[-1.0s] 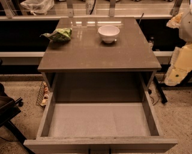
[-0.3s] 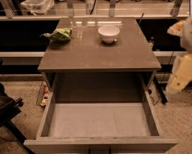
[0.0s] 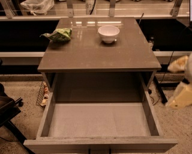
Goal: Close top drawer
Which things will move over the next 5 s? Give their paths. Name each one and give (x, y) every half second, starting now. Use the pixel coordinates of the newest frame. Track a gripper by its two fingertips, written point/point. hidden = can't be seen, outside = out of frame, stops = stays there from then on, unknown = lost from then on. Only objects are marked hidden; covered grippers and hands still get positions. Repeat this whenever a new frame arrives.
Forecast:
grey drawer with black handle: (99, 112) (99, 112) (99, 112) (99, 112) (99, 112) (99, 112) (99, 110) (99, 108) (99, 106) (99, 101) (99, 99)
robot gripper with yellow fingers: (169, 69)/(167, 106) (171, 107)/(171, 123) (177, 144)/(177, 147) (169, 150)/(168, 152) (162, 152)/(161, 153) (157, 153)/(157, 153) (150, 151)/(150, 152) (142, 146)/(143, 148) (134, 141)/(135, 145) (128, 135)/(129, 138) (124, 131)/(124, 134)

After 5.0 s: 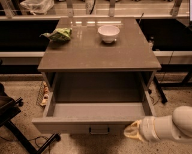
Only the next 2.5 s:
grey drawer with black handle: (99, 99) (99, 90) (98, 85) (98, 85) (98, 82) (98, 80)
robot gripper with yellow fingers: (124, 131)/(124, 134) (121, 124)/(121, 127) (113, 111)/(113, 114) (112, 109)/(112, 112) (111, 103)/(111, 106) (111, 99)/(111, 102)

